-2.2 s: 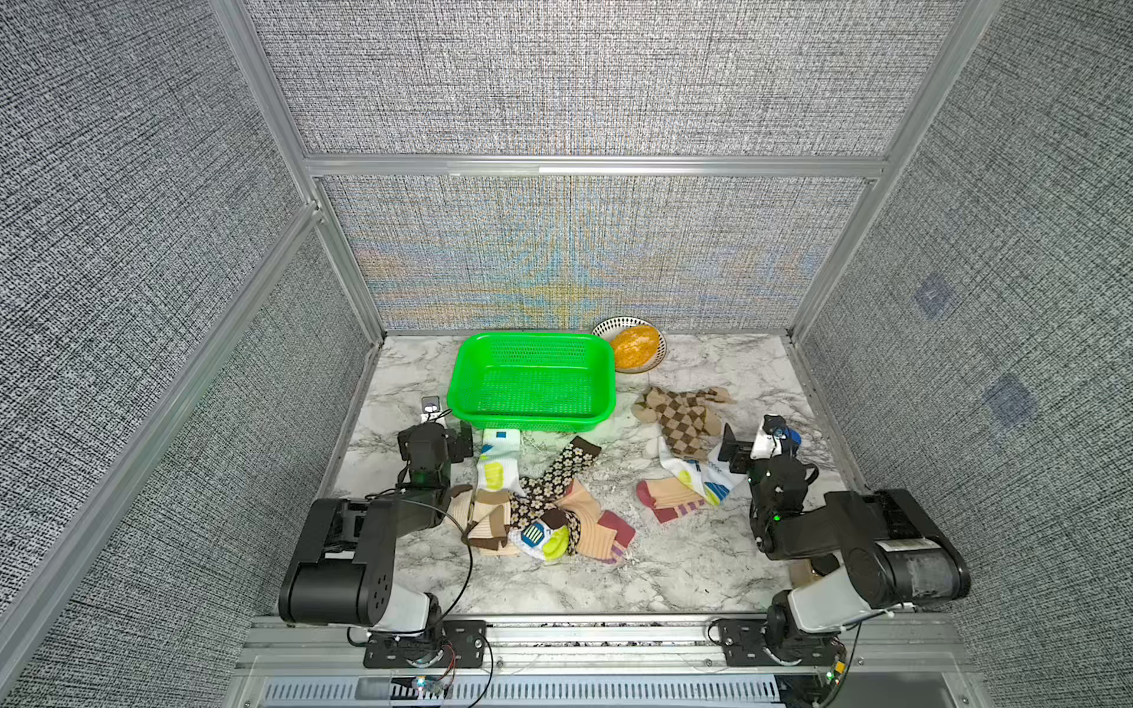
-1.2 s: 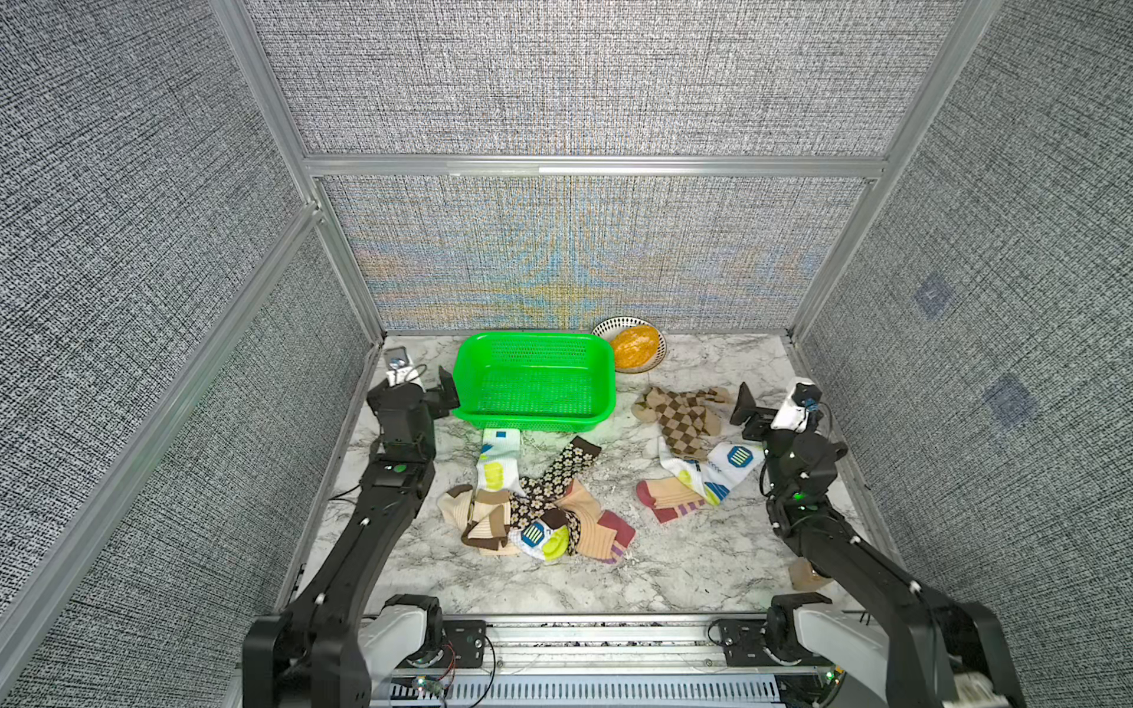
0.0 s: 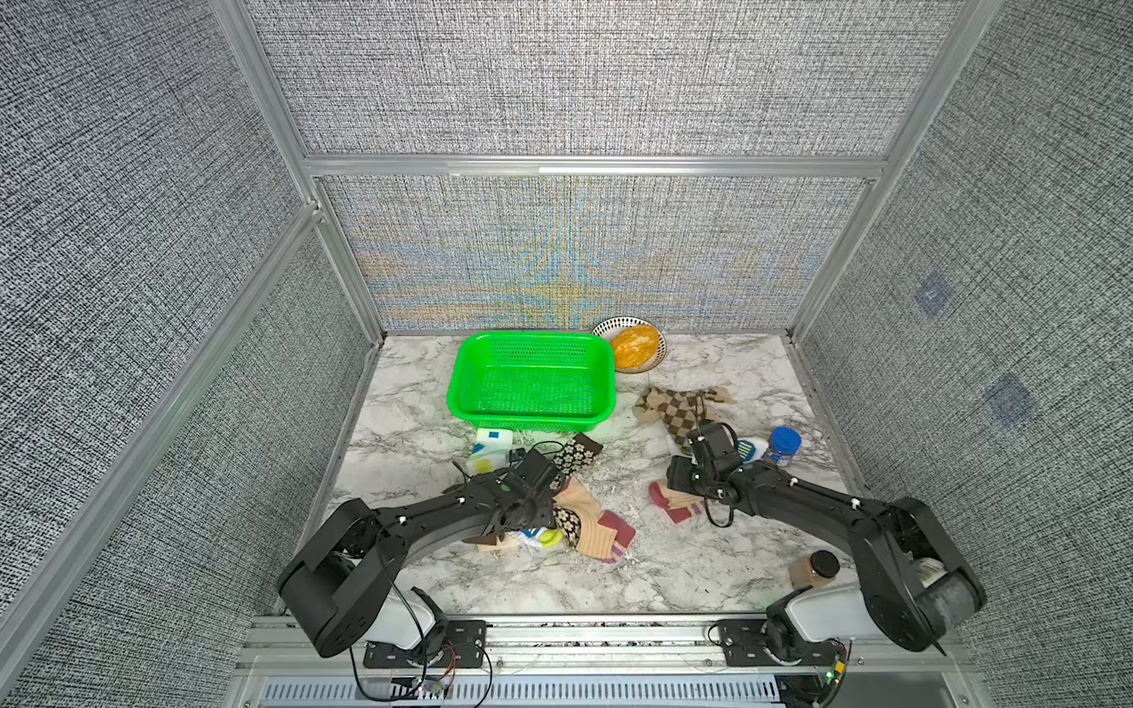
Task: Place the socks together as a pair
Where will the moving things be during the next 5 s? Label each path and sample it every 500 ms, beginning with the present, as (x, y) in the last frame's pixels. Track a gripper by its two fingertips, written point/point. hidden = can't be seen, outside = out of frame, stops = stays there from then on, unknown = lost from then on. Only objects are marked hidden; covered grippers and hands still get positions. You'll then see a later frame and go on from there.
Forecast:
beige sock with maroon trim and purple stripes: (593, 526) (582, 517) (582, 517) (581, 517) (582, 517) (589, 516) (597, 515) (613, 523) (622, 527) stops
beige sock with maroon trim and purple stripes: (678, 499) (703, 501) stops
dark brown daisy sock: (554, 469) (526, 462) (526, 462) (526, 462) (526, 462) (526, 462) (526, 462) (525, 461) (504, 458) (486, 459) (478, 464)
dark brown daisy sock: (545, 513) (528, 510) (528, 510) (528, 510) (528, 510) (528, 510) (528, 510) (525, 506) (504, 495) (486, 493) (480, 497)
white sock with blue and yellow patches: (506, 492) (437, 489) (437, 489) (437, 489) (437, 489) (437, 489) (437, 489) (437, 489) (425, 494) (411, 501) (404, 506)
cream and brown sock: (482, 519) (425, 527) (425, 527) (425, 527) hidden hidden (414, 527) (414, 527) (406, 533) (393, 539) (381, 543)
robot's left gripper: (516, 518)/(543, 514) (459, 510)/(486, 500) (482, 481)/(524, 470) (470, 493)/(512, 482) (466, 500)/(509, 489) (468, 503)/(510, 493) (478, 501)/(519, 492) (512, 494)/(549, 487) (484, 483)/(518, 470) (468, 489)/(506, 477) (498, 461)/(542, 452)
robot's right gripper: (669, 472)/(696, 478) (665, 453)/(699, 459) (612, 521)/(639, 516) (602, 528)/(625, 522) (609, 531)/(611, 530) (586, 462)/(587, 461) (592, 448)/(594, 447) (673, 484)/(674, 484) (674, 489)/(695, 490) (688, 485)/(715, 489) (697, 492)/(723, 497)

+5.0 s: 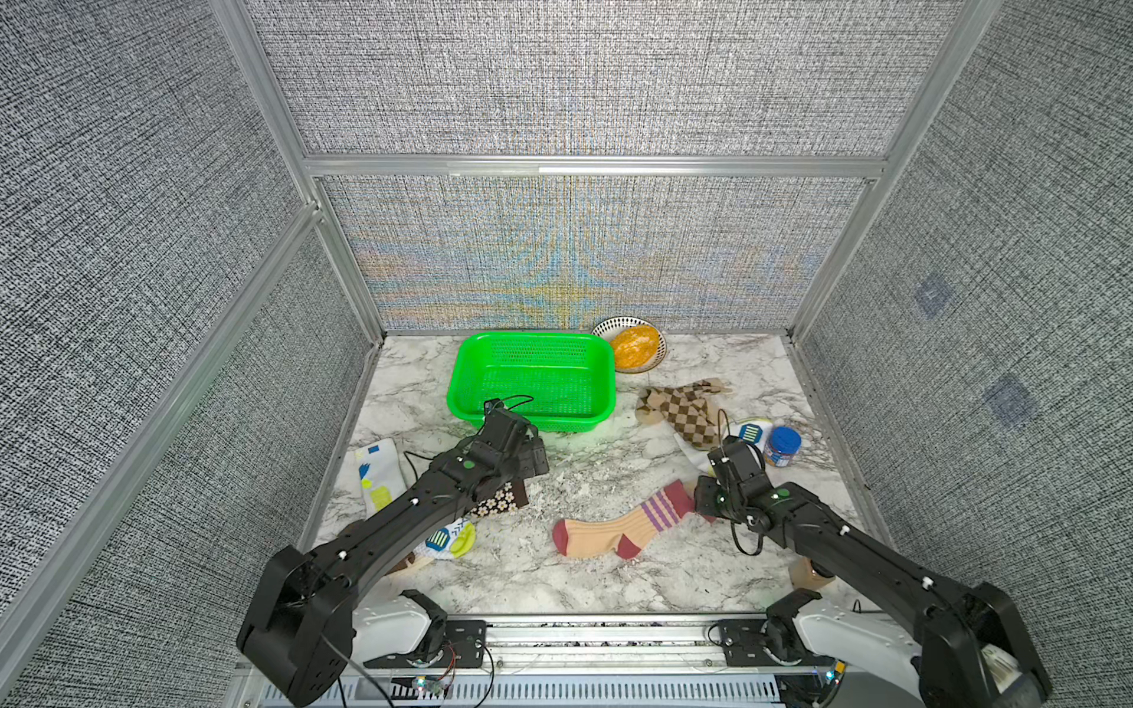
beige sock with maroon trim and purple stripes: (706, 494) (705, 494) (703, 492) (701, 491) (701, 490) (701, 490) (701, 454) (665, 461) (623, 494) (608, 525) (612, 520)
robot's left gripper: (498, 461)/(542, 452) (500, 472)/(544, 465) (497, 475)/(541, 468) (495, 475)/(539, 468) (491, 477)/(536, 470) (491, 477)/(536, 471) (492, 477)/(537, 471) (498, 466)/(542, 462) (486, 496)/(530, 492) (491, 508)/(534, 504) (506, 513)/(549, 515)
robot's right gripper: (697, 492)/(723, 497) (703, 495)/(724, 506) (703, 492)/(718, 502) (701, 495)/(715, 504) (700, 493)/(710, 501) (705, 492)/(707, 493) (713, 436)/(714, 437) (698, 385)/(699, 385) (614, 509)/(615, 509) (601, 499)/(618, 501) (640, 461)/(662, 464)

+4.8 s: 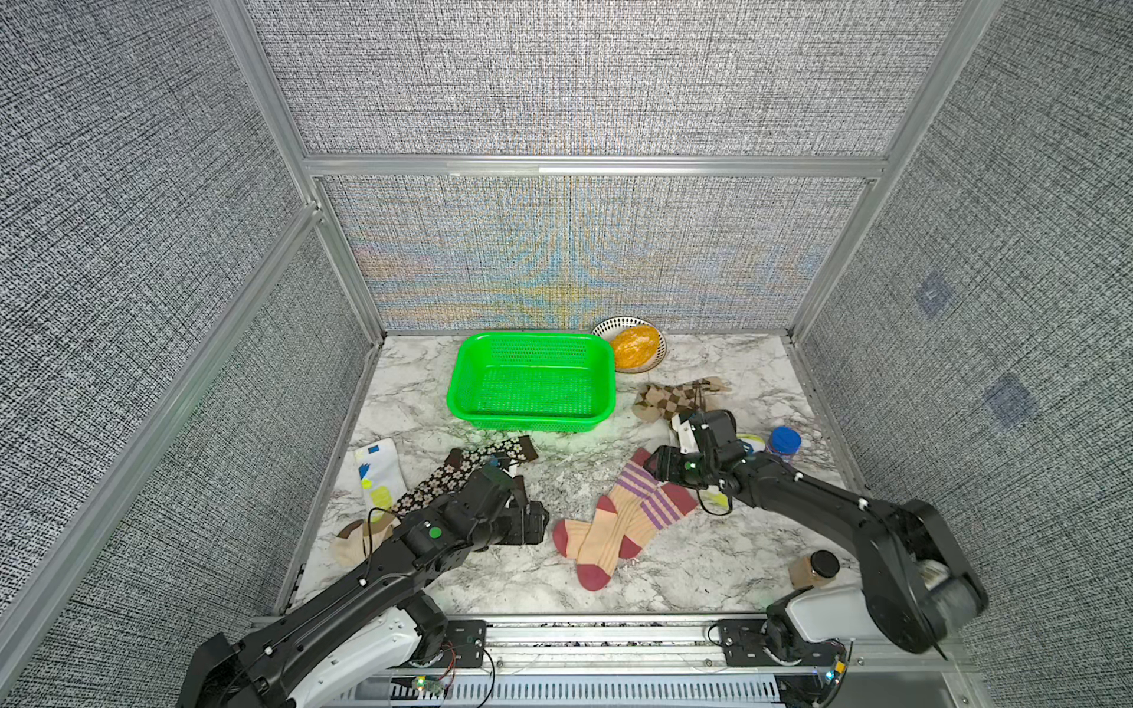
beige sock with maroon trim and purple stripes: (612, 520) (612, 520) (597, 510) (565, 488) (525, 457) (566, 496) (589, 490) (623, 492) stops
robot's left gripper: (504, 515)/(547, 516) (506, 519)/(549, 521) (508, 514)/(551, 516) (481, 505)/(526, 503) (446, 497)/(495, 491) (467, 508)/(513, 504) (497, 511)/(539, 507) stops
robot's right gripper: (644, 464)/(665, 470) (643, 456)/(665, 458) (648, 460)/(649, 460) (592, 431)/(593, 430) (525, 399)/(525, 398) (600, 486)/(600, 484) (647, 482)/(647, 481) (660, 469)/(688, 434) (682, 470)/(709, 473) (677, 479)/(698, 484) (671, 488)/(692, 493)

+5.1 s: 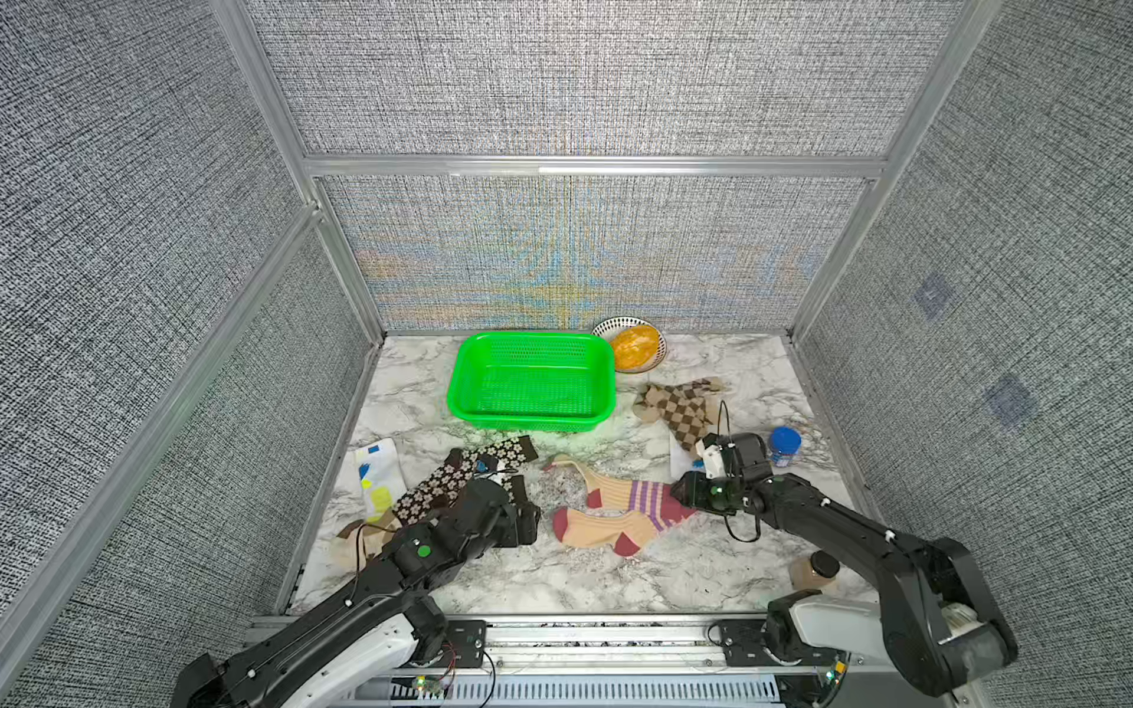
robot's left gripper: (496, 512)/(539, 511) (493, 513)/(535, 512) (488, 516)/(531, 515) (497, 512)/(540, 509) (524, 490)/(566, 486) (531, 480)/(561, 476) (549, 469)/(551, 469) (558, 472)/(559, 472) (566, 471)/(568, 471) (577, 470)/(578, 470) (587, 526)/(588, 527)
robot's right gripper: (671, 492)/(691, 497) (668, 495)/(681, 498) (666, 481)/(668, 482) (668, 474)/(670, 474) (674, 486)/(687, 488) (672, 486)/(687, 488) (672, 487)/(687, 489) (671, 490)/(685, 492) (675, 491)/(676, 491) (678, 460)/(679, 460) (685, 457)/(686, 457)

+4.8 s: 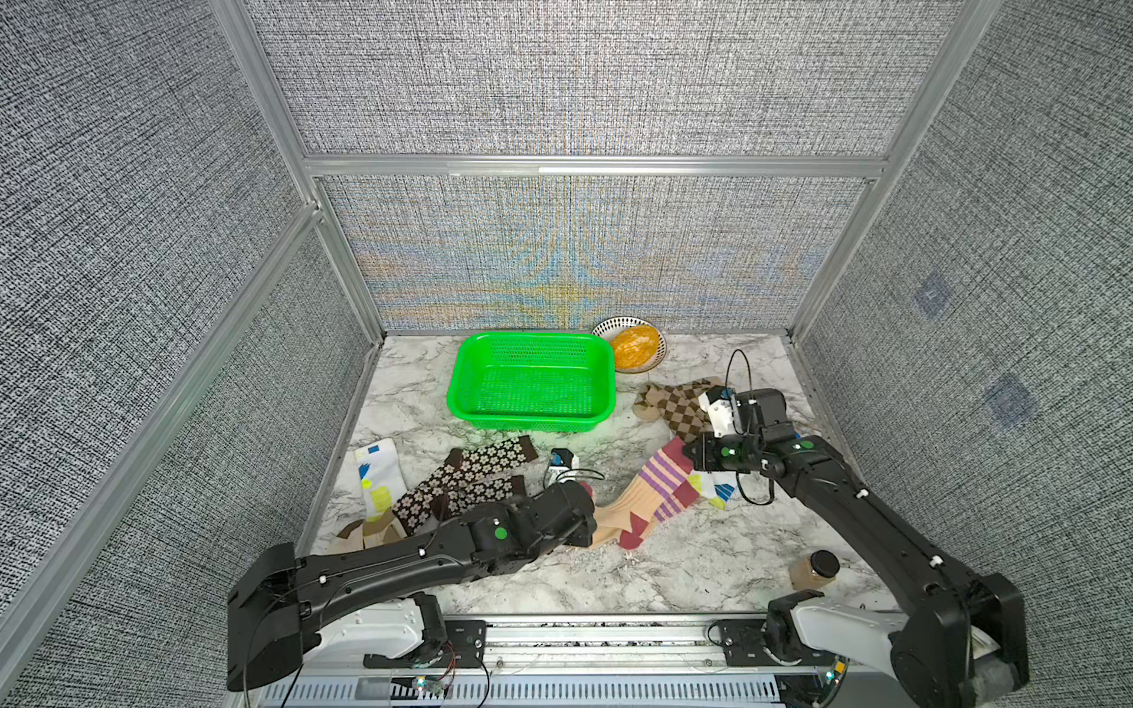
beige sock with maroon trim and purple stripes: (630, 513) (632, 513) (632, 513) (632, 513) (632, 513) (632, 513) (621, 518) (616, 520) (616, 526) (608, 472) (561, 396)
beige sock with maroon trim and purple stripes: (637, 496) (637, 503) (637, 506) (636, 510) (634, 512) (634, 512) (623, 517) (618, 519) (618, 525) (609, 470) (561, 396)
robot's left gripper: (585, 509)/(587, 510) (583, 515)/(584, 515) (575, 520)/(577, 520) (567, 531)/(571, 532) (538, 532)/(581, 532) (543, 527)/(584, 521) (552, 528)/(556, 528) (543, 530)/(546, 529) (545, 528)/(548, 528) (556, 472)/(559, 472) (511, 370)/(514, 370)
robot's right gripper: (684, 450)/(685, 450) (683, 465)/(684, 465) (681, 469)/(682, 469) (681, 476)/(683, 476) (674, 477)/(695, 478) (674, 484)/(695, 485) (669, 488)/(690, 490) (647, 493)/(667, 495) (654, 496)/(655, 496) (645, 446)/(646, 446) (592, 368)/(594, 368)

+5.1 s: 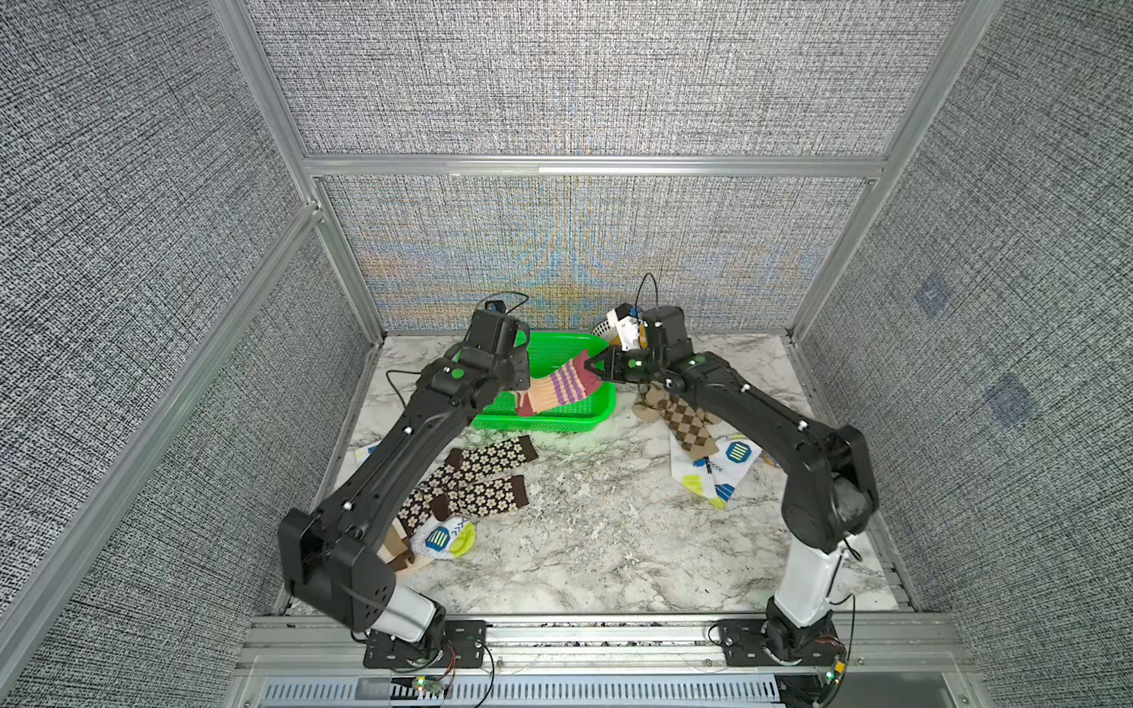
brown checkered sock: (683, 411) (683, 411) (683, 411) (683, 411) (683, 411) (683, 411) (683, 411) (683, 409) (683, 406) (683, 402) (629, 441)
robot's left gripper: (508, 363)/(512, 363) (502, 355)/(505, 355) (488, 359)/(510, 360) (460, 334)/(505, 334) (444, 453)/(494, 450) (433, 445)/(484, 437) (474, 456)/(519, 454) (474, 470)/(518, 468) (474, 472)/(518, 470) (474, 467)/(519, 465) (468, 458)/(513, 458)
robot's right gripper: (586, 363)/(588, 363) (578, 352)/(580, 352) (585, 358)/(599, 362) (598, 342)/(619, 344) (683, 449)/(725, 445) (705, 439)/(748, 444) (694, 423)/(727, 432) (700, 430)/(720, 436) (704, 432)/(705, 432) (684, 379)/(686, 379) (626, 411)/(627, 411)

